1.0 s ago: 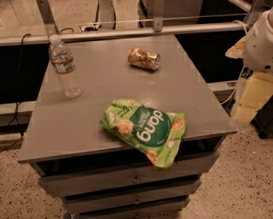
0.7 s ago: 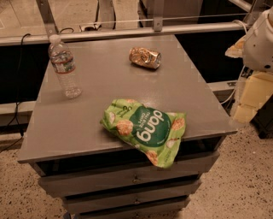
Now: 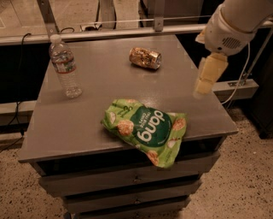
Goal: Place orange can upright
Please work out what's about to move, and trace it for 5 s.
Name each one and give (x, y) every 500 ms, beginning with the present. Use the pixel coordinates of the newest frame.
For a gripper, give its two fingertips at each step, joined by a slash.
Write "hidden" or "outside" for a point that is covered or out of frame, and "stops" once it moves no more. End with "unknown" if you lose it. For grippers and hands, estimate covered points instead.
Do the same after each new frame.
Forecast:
orange can: (145, 58) (145, 58) (146, 57) (145, 58) (146, 56) (146, 58) (146, 57) (147, 56) (152, 49) (161, 42) (168, 40)
robot gripper: (198, 96)/(198, 83) (175, 80)/(174, 68) (154, 67)/(155, 56) (140, 63)/(143, 52) (129, 64)/(133, 51) (128, 68)/(133, 54) (130, 67)/(135, 53) (133, 63)/(137, 51) (139, 55)/(143, 44) (148, 46)/(151, 36) (156, 43)/(159, 30)

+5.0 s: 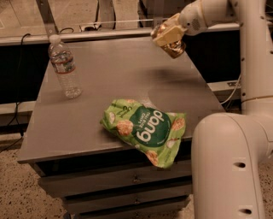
orange can: (168, 40) (175, 42) (182, 48) (185, 54) (187, 57) (189, 61) (187, 64) (186, 66) stops
robot gripper: (156, 43)/(159, 30) (164, 44)/(166, 29) (173, 47)/(175, 32) (176, 52)/(180, 38) (180, 54)/(183, 43) (182, 58)/(186, 46) (181, 62)/(185, 49) (180, 65)/(184, 51) (180, 65)/(184, 52) (185, 71)/(189, 53) (203, 87)/(203, 53)

